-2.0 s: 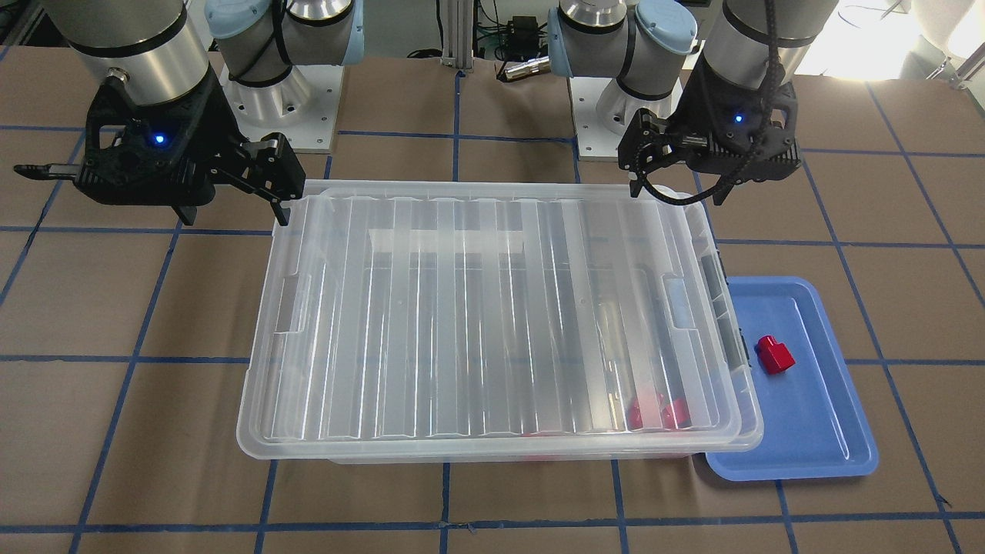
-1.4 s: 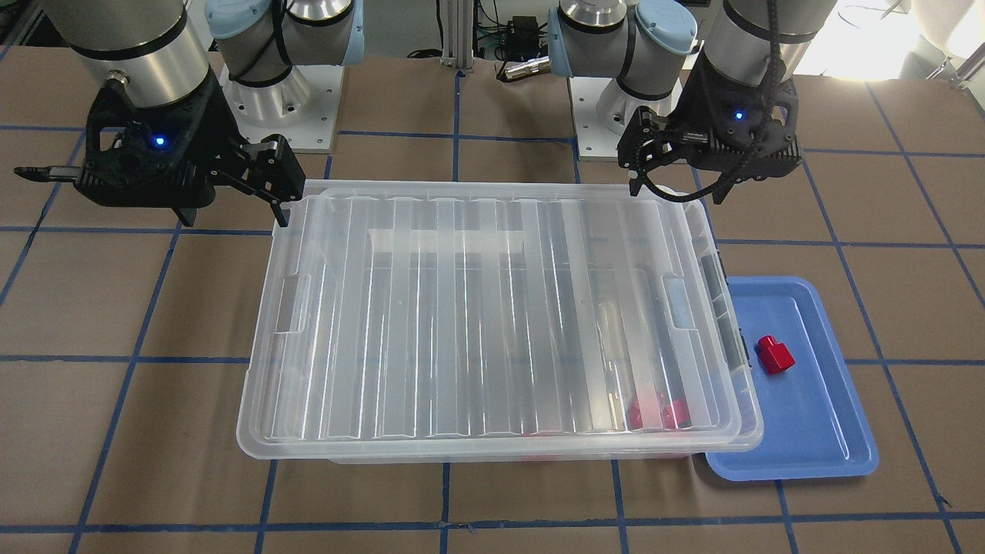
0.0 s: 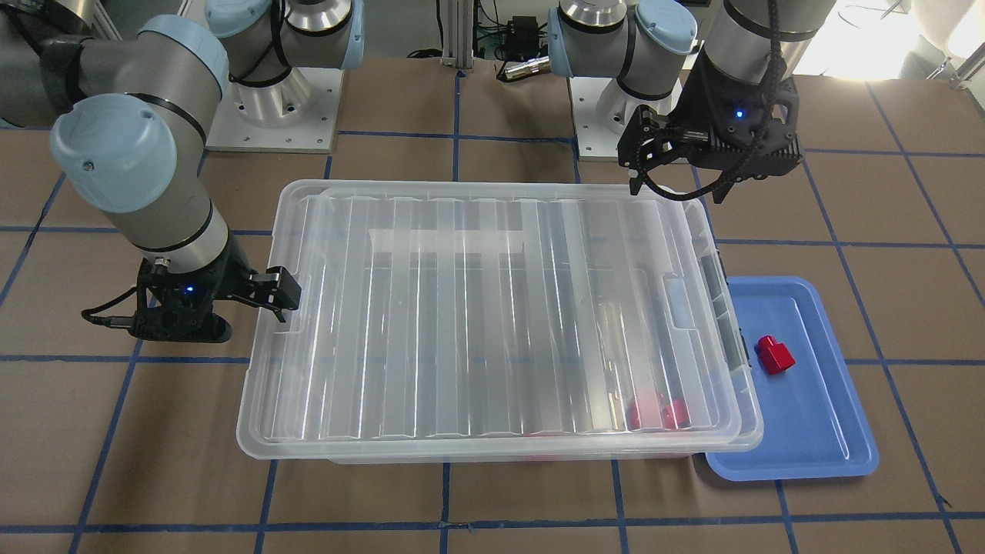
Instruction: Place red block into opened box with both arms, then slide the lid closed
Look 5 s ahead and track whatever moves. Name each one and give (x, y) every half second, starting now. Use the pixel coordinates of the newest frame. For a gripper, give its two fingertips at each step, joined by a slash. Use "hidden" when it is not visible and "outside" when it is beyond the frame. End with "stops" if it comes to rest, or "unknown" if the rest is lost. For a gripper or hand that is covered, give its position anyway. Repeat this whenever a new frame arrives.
clear plastic lid: (491, 311) (450, 311) (417, 311) (385, 311) (353, 311) stops
red block: (774, 356) (774, 356) (774, 356) (774, 356) (774, 356) (775, 356) (775, 357) (771, 346) (761, 324) (752, 303) (700, 304)
robot's left gripper: (710, 199)/(635, 191) (711, 198)/(635, 191) (750, 208)/(676, 205) (839, 248)/(775, 250) (839, 294)/(788, 299) (812, 319)/(766, 324) (797, 342)/(755, 352) (779, 357)/(758, 362) (811, 344)/(793, 348) (762, 302)/(738, 302) (685, 303)/(662, 302)
robot's right gripper: (281, 314)/(211, 311) (237, 316)/(163, 311) (181, 318)/(105, 312) (147, 317)/(70, 310) (128, 315)/(52, 306) (120, 293)/(36, 285) (201, 224)/(115, 224) (262, 210)/(174, 208) stops

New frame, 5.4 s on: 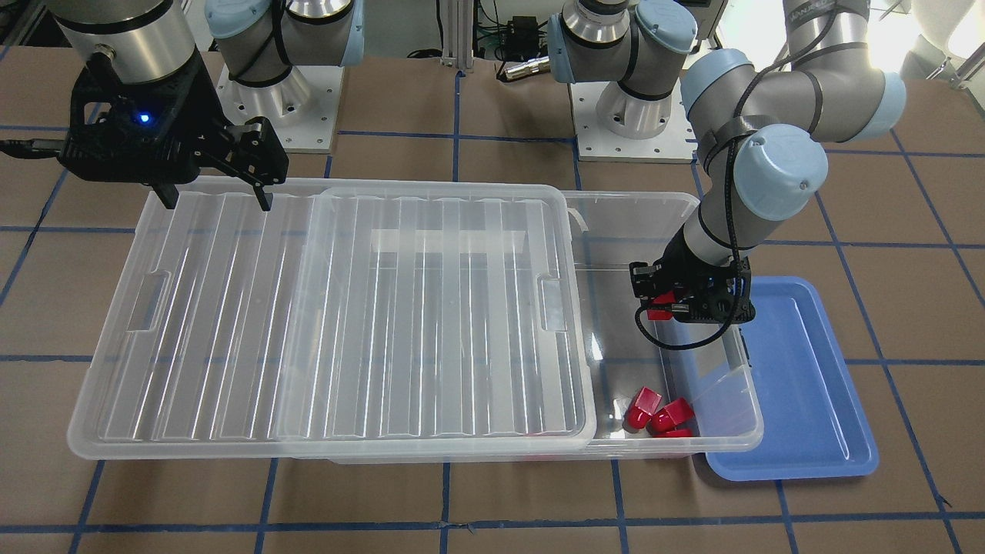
clear plastic lid: (346, 311) (346, 311) (346, 311) (346, 311) (346, 311) (346, 311) (346, 311) (346, 311) (378, 311) (426, 310) (475, 310)
red block: (660, 306) (644, 313) (634, 316) (627, 317) (619, 318) stops
robot's left gripper: (664, 304)/(643, 303) (646, 310)/(626, 310) (638, 315)/(617, 315) (638, 319)/(616, 319) (671, 318)/(615, 317) (701, 285)/(636, 284) (733, 228)/(657, 226) (735, 205)/(658, 202) stops
robot's right gripper: (264, 204)/(178, 202) (265, 204)/(179, 202) (265, 204)/(179, 202) (266, 205)/(180, 203) (257, 210)/(170, 209) (143, 222)/(53, 220) (79, 240)/outside (105, 274)/(33, 274) (123, 277)/(55, 277) (186, 286)/(118, 287) (246, 284)/(177, 290)

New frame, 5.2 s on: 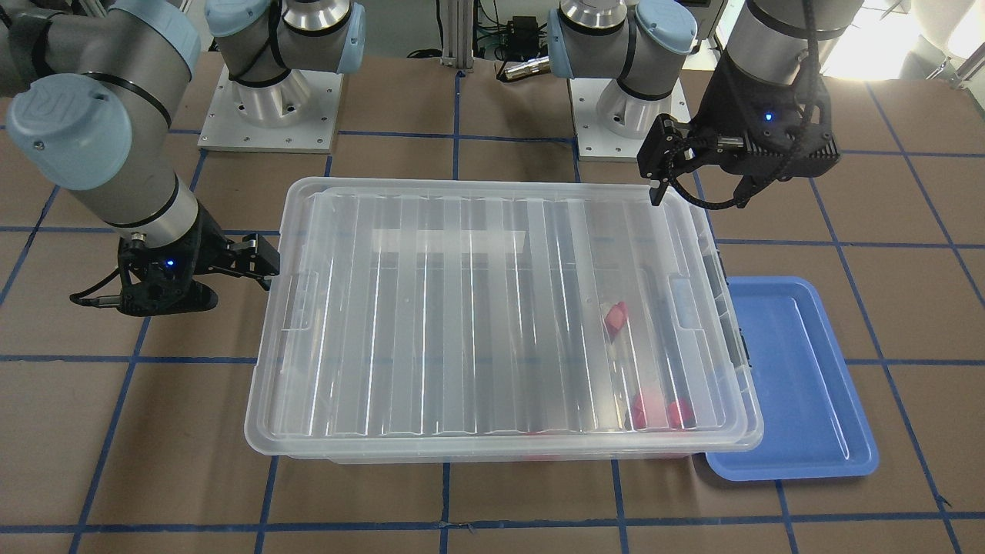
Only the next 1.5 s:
robot's right gripper: (265, 283)/(197, 290) (256, 284)/(183, 291) (267, 229)/(183, 232) (293, 209)/(209, 211)

